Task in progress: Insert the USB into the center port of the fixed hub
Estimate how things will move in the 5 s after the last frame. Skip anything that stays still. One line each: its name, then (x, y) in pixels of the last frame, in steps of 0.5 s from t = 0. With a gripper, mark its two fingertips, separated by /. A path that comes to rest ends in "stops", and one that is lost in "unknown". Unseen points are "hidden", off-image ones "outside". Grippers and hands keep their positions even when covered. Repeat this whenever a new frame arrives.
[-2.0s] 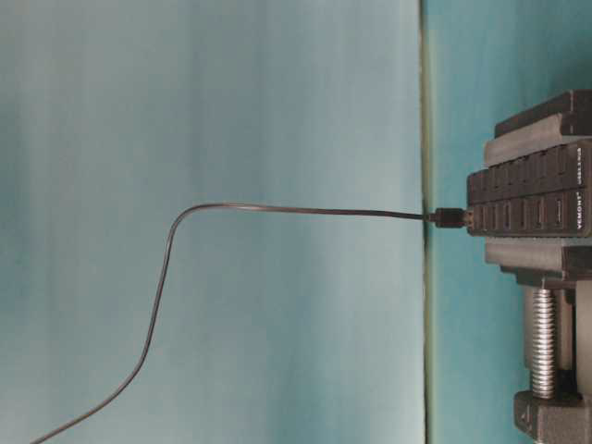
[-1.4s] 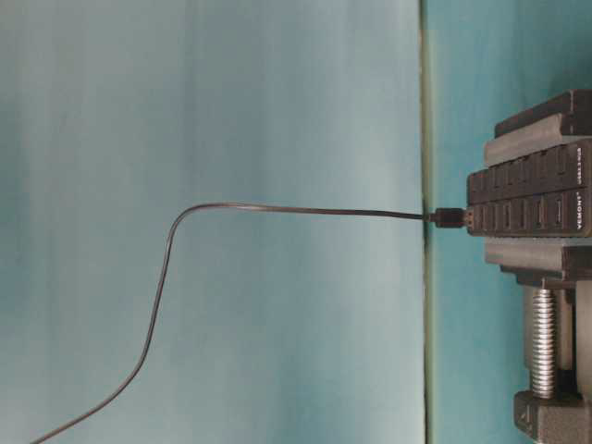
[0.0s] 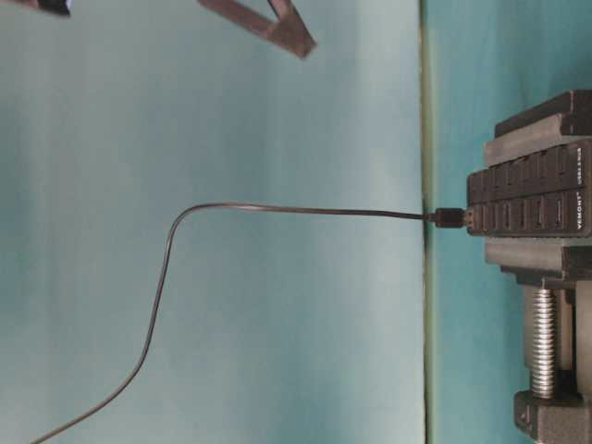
black USB plug with cable: (450, 218) (450, 218) (450, 218) (450, 218) (450, 218) (450, 218) (450, 218) (450, 218) (450, 219) (441, 222) (411, 217)
black robot gripper: (310, 52)/(308, 51) (349, 115)/(347, 114) (393, 139)/(391, 138) (422, 160)/(420, 159) (422, 175)/(420, 174) (414, 193)/(410, 192) (443, 203)/(429, 201) (450, 216)/(436, 213) (448, 222)/(440, 220) (433, 224)/(429, 222) (400, 220)/(396, 218)

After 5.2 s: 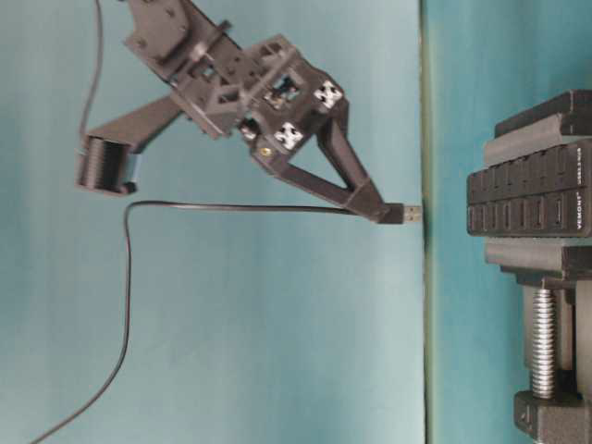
black USB plug with cable: (396, 214) (402, 216) (435, 219) (469, 220) (476, 218) (482, 216) (484, 216) (487, 216) stops
black robot gripper: (384, 216)/(380, 215) (389, 219)/(386, 217) (423, 223)/(419, 220) (457, 223)/(452, 221) (466, 222)/(460, 220) (475, 219)/(469, 217) (478, 220)/(472, 217) (481, 221)/(475, 218) (486, 221)/(480, 219) (491, 222)/(482, 218) (501, 217)/(485, 214)

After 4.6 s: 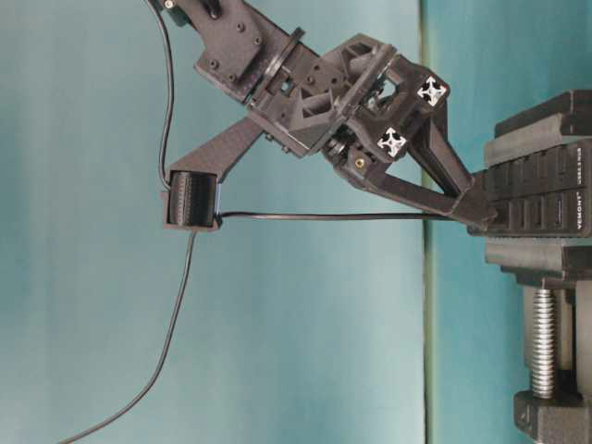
black robot gripper: (492, 222)/(483, 218) (504, 215)/(486, 212) (515, 208)/(489, 206) (518, 200)/(485, 199) (486, 189)/(454, 190) (426, 154)/(399, 159) (361, 111)/(342, 122) (328, 76)/(313, 92) (324, 32)/(307, 55) (326, 22)/(309, 47) (330, 15)/(312, 41)

